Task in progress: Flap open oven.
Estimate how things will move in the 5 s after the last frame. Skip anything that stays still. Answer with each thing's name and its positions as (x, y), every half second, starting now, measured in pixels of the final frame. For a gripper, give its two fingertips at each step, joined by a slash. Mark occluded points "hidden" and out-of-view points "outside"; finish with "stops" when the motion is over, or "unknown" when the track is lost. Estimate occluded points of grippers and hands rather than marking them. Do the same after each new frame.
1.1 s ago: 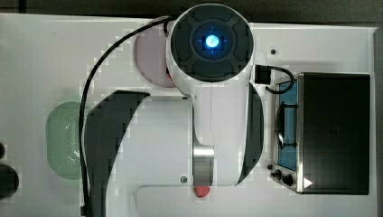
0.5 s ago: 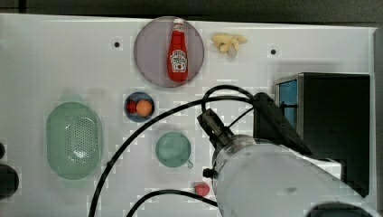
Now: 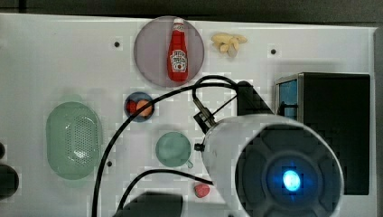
blue oven door with black handle: (288, 125) (288, 125) (288, 125) (288, 125) (288, 125) (288, 125) (288, 125) (282, 124) (271, 124) (258, 123) (254, 123)
gripper: (226, 149)/(213, 133) (230, 154)/(221, 143) (282, 155)/(269, 149) (311, 141)/(298, 138) (303, 135)/(292, 133) (296, 132)/(286, 131) (298, 131)/(288, 130) (288, 128)/(278, 128) (264, 125)/(254, 125) (241, 126)/(234, 127) (233, 128)/(227, 129)

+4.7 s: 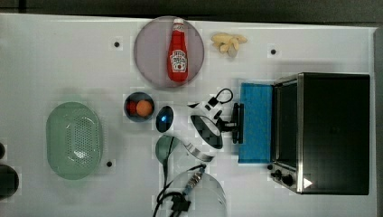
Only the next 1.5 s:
gripper: (237, 128)/(230, 129) (233, 126)/(226, 126) (216, 105)/(209, 101) (216, 93)/(207, 83)

